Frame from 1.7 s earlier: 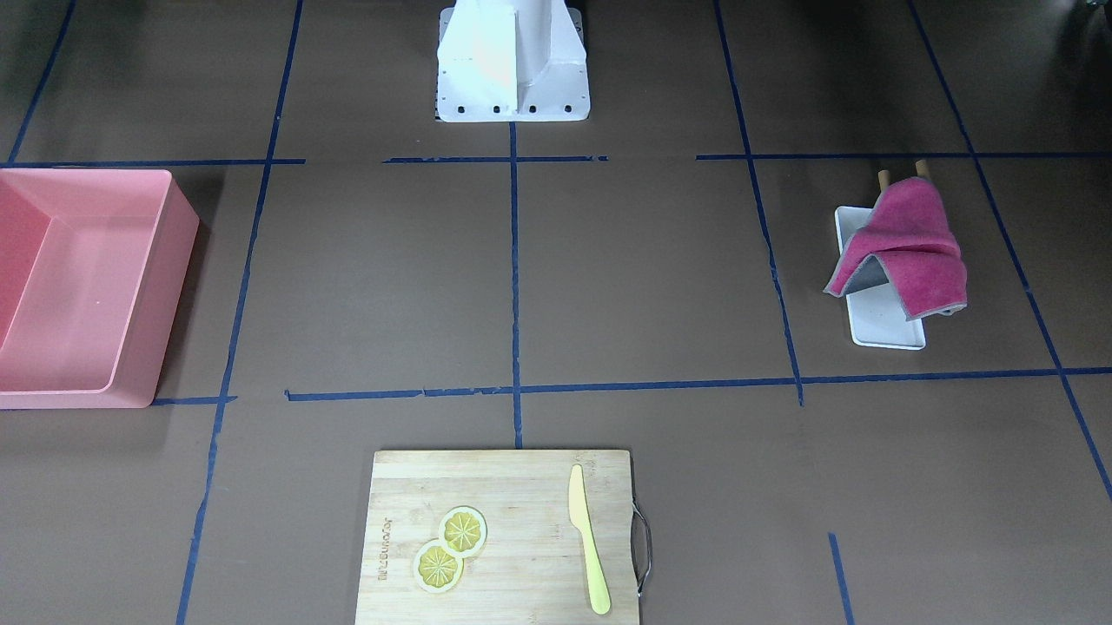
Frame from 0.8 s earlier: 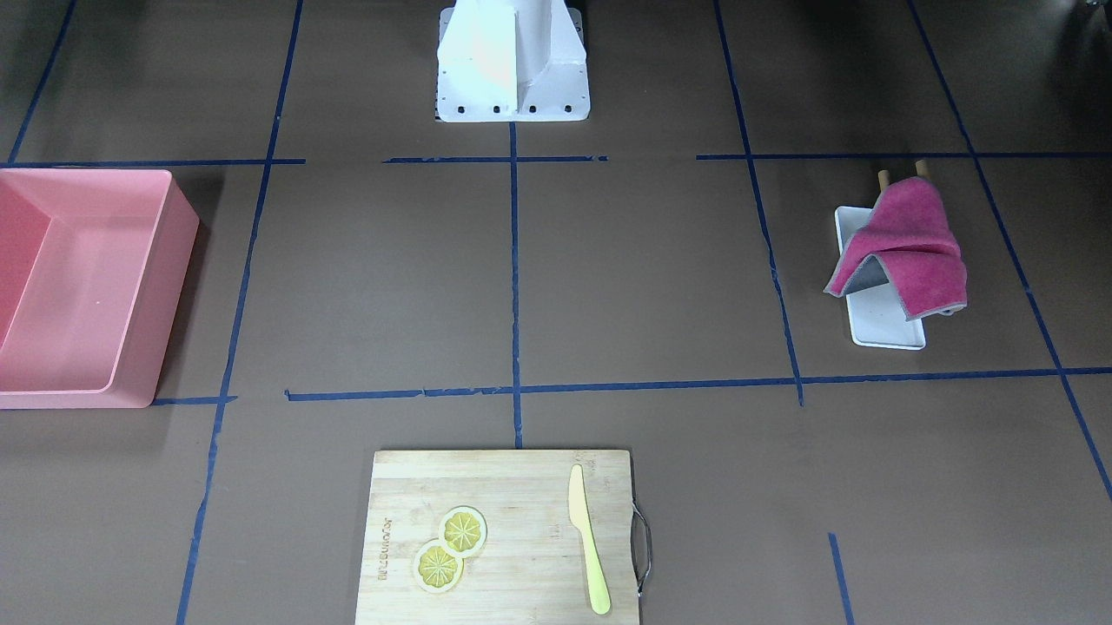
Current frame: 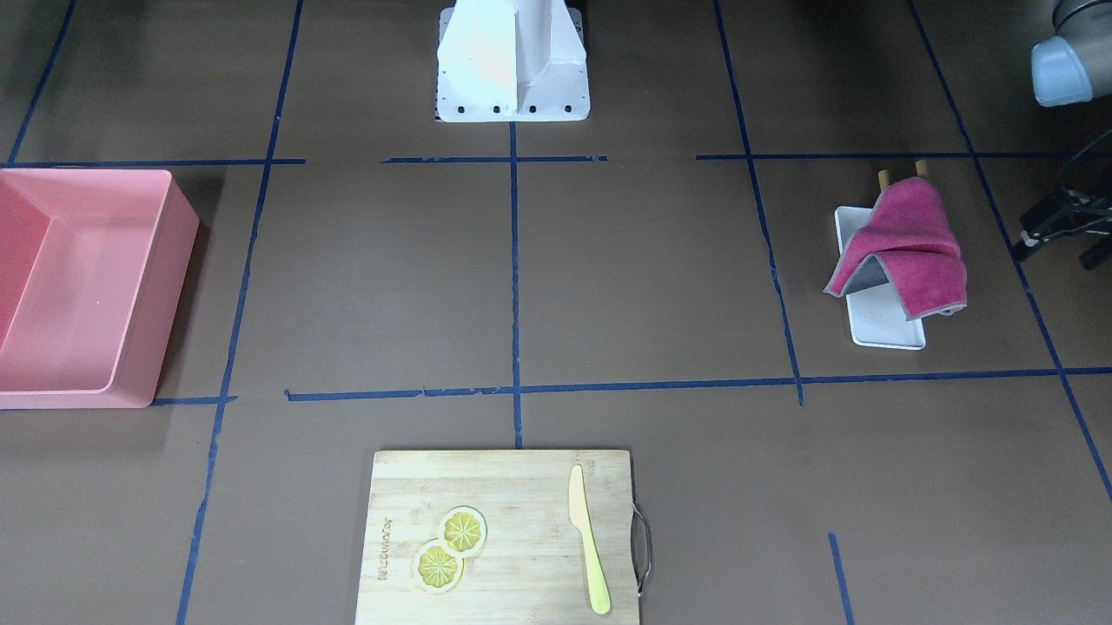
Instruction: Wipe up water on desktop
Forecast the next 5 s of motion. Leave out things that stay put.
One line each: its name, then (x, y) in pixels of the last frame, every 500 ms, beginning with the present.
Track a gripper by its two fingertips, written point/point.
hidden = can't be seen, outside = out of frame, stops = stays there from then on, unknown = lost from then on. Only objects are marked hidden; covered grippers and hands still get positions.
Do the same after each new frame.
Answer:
pink cloth: (903, 250) (903, 250) (903, 250) (905, 249) (908, 248) (910, 247) (864, 234) (816, 221) (752, 208) (665, 197) (579, 185)
robot's left gripper: (1079, 265)/(1016, 257) (1005, 255)/(945, 246) (977, 251)/(926, 244) (952, 252)/(933, 250) (942, 249)/(938, 249) (939, 240)/(937, 239) (926, 208)/(924, 207) (868, 195)/(866, 195) (762, 183)/(760, 184) (659, 186)/(658, 187) (585, 163)/(584, 164)
robot's right gripper: outside outside outside outside outside outside outside outside (36, 208)/outside (202, 183)/(146, 249) (382, 158)/(345, 222)

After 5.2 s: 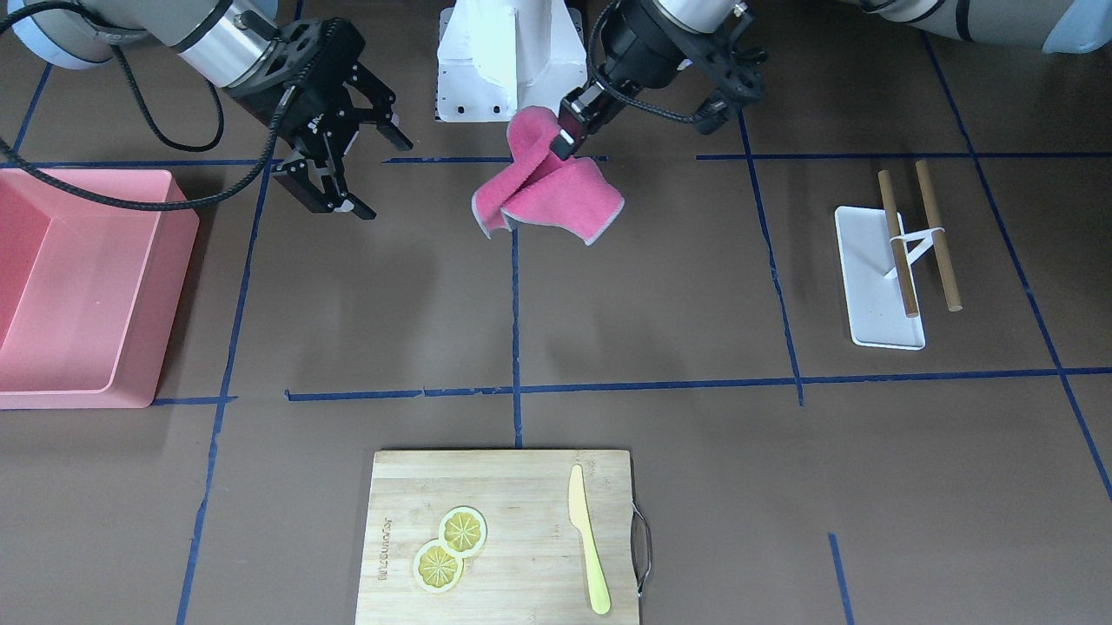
pink cloth: (547, 181) (507, 163) (489, 160) (490, 160) (491, 160) (479, 178) (463, 201) (413, 224) (376, 235) (350, 241) (376, 228)
robot's left gripper: (559, 153)/(558, 154) (517, 127)/(515, 128) (495, 129)/(494, 130) (490, 127)/(488, 128) (490, 127)/(488, 127) (490, 124)/(489, 125) (532, 125)/(491, 133) (624, 152)/(570, 156) (741, 175)/(676, 163) (940, 202)/(870, 183) outside/(1069, 189)
robot's right gripper: (407, 153)/(372, 216) (425, 143)/(395, 206) (458, 129)/(429, 191) (475, 129)/(446, 188) (466, 160)/(462, 169) (465, 162)/(463, 165) (454, 171)/(452, 175) (410, 195)/(407, 197) (353, 210)/(349, 211) (343, 210)/(339, 211) (364, 201)/(361, 201)

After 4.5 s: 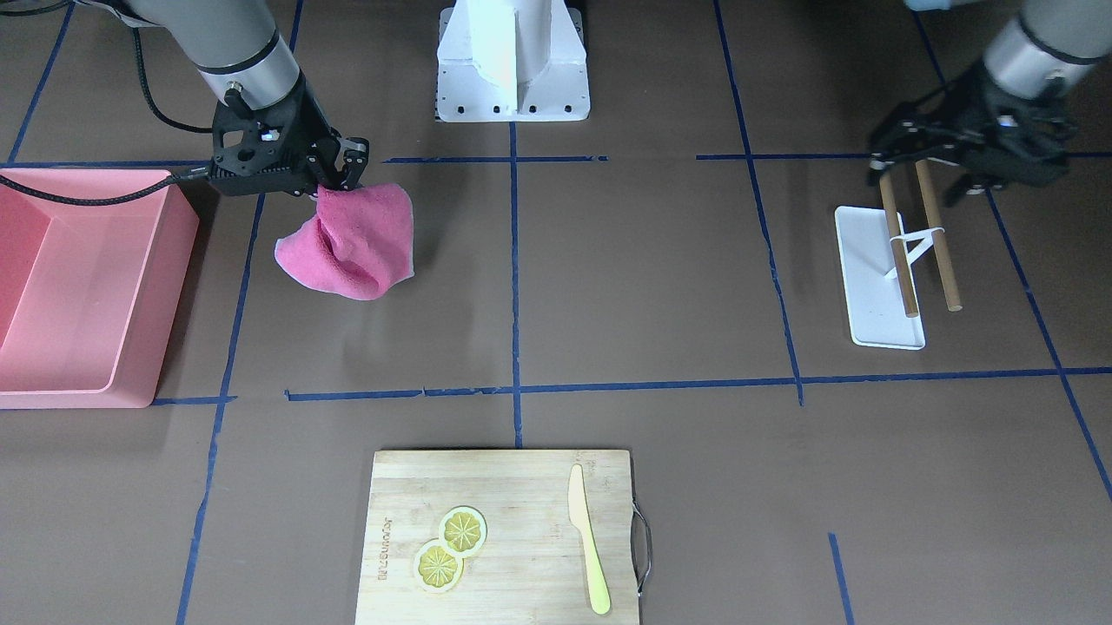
pink cloth: (349, 241) (375, 228) (398, 216) (346, 240) (294, 264) (322, 270) (424, 258) (486, 250) (436, 250) (355, 252) (275, 254)
robot's left gripper: (933, 201)/(863, 182) outside/(1065, 189) outside stops
robot's right gripper: (343, 211)/(339, 211) (363, 201)/(360, 201) (395, 183)/(392, 183) (357, 202)/(354, 201) (247, 239)/(243, 239) (248, 245)/(244, 245) (412, 218)/(409, 218) (504, 215)/(501, 215) (393, 215)/(390, 215) (295, 209)/(291, 209) (261, 214)/(258, 214)

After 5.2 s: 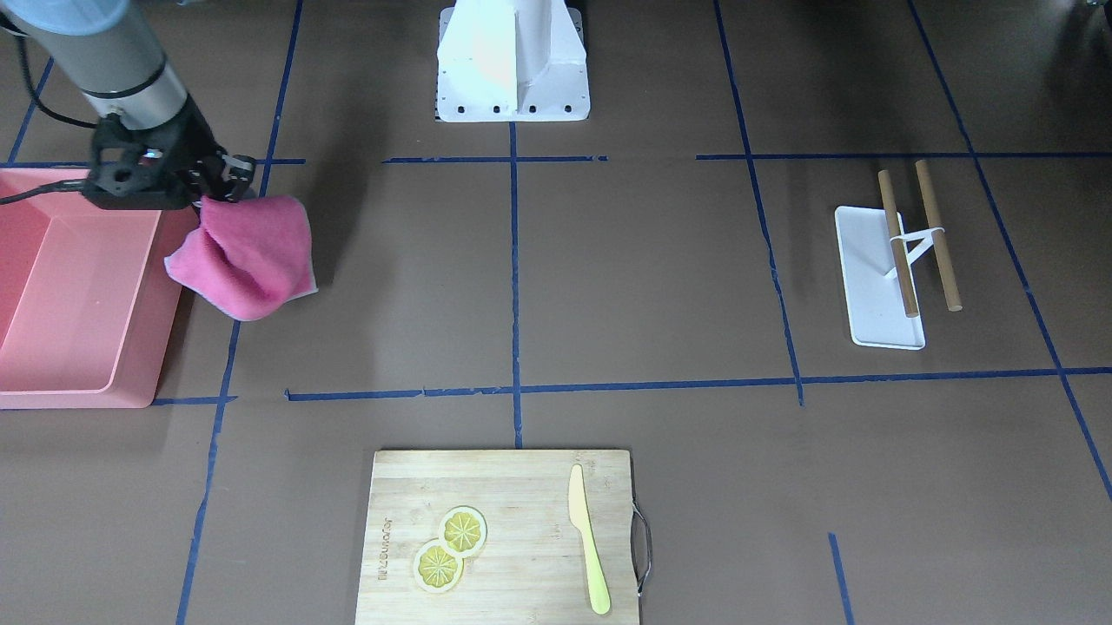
pink cloth: (245, 255) (156, 243) (67, 230) (39, 251) (75, 304) (74, 312) stops
robot's right gripper: (227, 218)/(224, 218) (67, 203)/(63, 203) outside outside outside outside outside outside stops

